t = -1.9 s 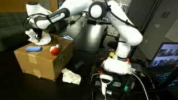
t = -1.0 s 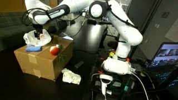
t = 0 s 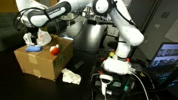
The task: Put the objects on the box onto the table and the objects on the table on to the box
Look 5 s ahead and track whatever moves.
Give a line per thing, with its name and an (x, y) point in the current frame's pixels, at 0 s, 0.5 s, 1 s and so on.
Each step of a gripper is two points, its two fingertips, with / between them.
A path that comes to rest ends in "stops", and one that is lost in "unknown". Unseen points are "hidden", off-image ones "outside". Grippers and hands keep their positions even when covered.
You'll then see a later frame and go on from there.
gripper: (37, 38)/(36, 44) (36, 41)/(36, 48) (35, 44)/(36, 50) (36, 47)/(38, 52) (37, 47)/(38, 52) (37, 47)/(38, 51) (37, 49)/(38, 51) (37, 50)/(37, 50) (37, 47)/(37, 48) (33, 44)/(37, 47) (28, 44)/(34, 48)

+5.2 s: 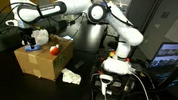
blue sponge: (33, 48) (33, 48) (33, 48) (33, 48) (34, 48) (35, 48) (37, 47) (39, 47) (39, 47) (37, 47) (36, 44)
gripper: (27, 44)/(33, 48) (24, 46)/(32, 49) (23, 49)/(31, 52) (25, 49)/(33, 52) (26, 47)/(34, 51) (26, 47)/(34, 50) (30, 49)/(35, 51) (32, 49)/(34, 50) (33, 49)/(35, 50) (31, 49)/(33, 50) (21, 49)/(23, 50)

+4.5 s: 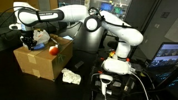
blue sponge: (37, 47) (36, 44) (35, 41) (38, 36) (46, 33) (57, 33) (69, 36) (80, 43) (89, 51) (89, 54) (82, 54)
gripper: (31, 49)/(33, 50) (21, 49)/(23, 50) (24, 43)/(26, 44) (30, 37)/(31, 37) (40, 33)/(40, 34) (52, 32)/(51, 33) (65, 36)/(65, 37) (77, 43)/(76, 44) (89, 53)/(88, 53) (89, 55)/(88, 55) (83, 54)/(81, 54)

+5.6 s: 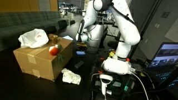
blue sponge: (81, 53) (80, 55) (79, 56) (78, 56) (78, 56) (78, 56) (78, 56) hidden hidden hidden hidden
gripper: (84, 53)/(82, 52) (84, 51)/(83, 51) (84, 50)/(80, 50) (84, 48)/(78, 48) (85, 43)/(79, 45) (79, 43)/(73, 46) (77, 50)/(71, 53) (76, 57)/(71, 63) (72, 65)/(70, 72) (71, 73)/(70, 80) (73, 76)/(71, 82)

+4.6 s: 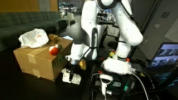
white cloth: (71, 77) (71, 77) (71, 77) (71, 77) (71, 77) (71, 75) (73, 70) (72, 60) (71, 48) (68, 36) (62, 29)
gripper: (71, 75)/(70, 81) (73, 75)/(71, 81) (73, 72)/(69, 78) (73, 76)/(70, 82) (72, 77)/(70, 82) (72, 75)/(72, 76) (74, 69)/(74, 70) (77, 59)/(77, 60) (75, 44)/(75, 45) (71, 33)/(70, 34) (65, 26)/(65, 28)

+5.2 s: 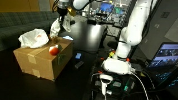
white cloth: (60, 27) (49, 26) (45, 33) (44, 40) (45, 47) stops
gripper: (61, 24)/(61, 25) (50, 21)/(50, 23) (44, 28)/(45, 29) (42, 30)/(45, 33) (42, 27)/(48, 33) (51, 33)/(55, 38) (58, 40)/(60, 45) (58, 44)/(58, 48) (55, 45)/(53, 50) (53, 47)/(50, 51) (54, 47)/(51, 52)

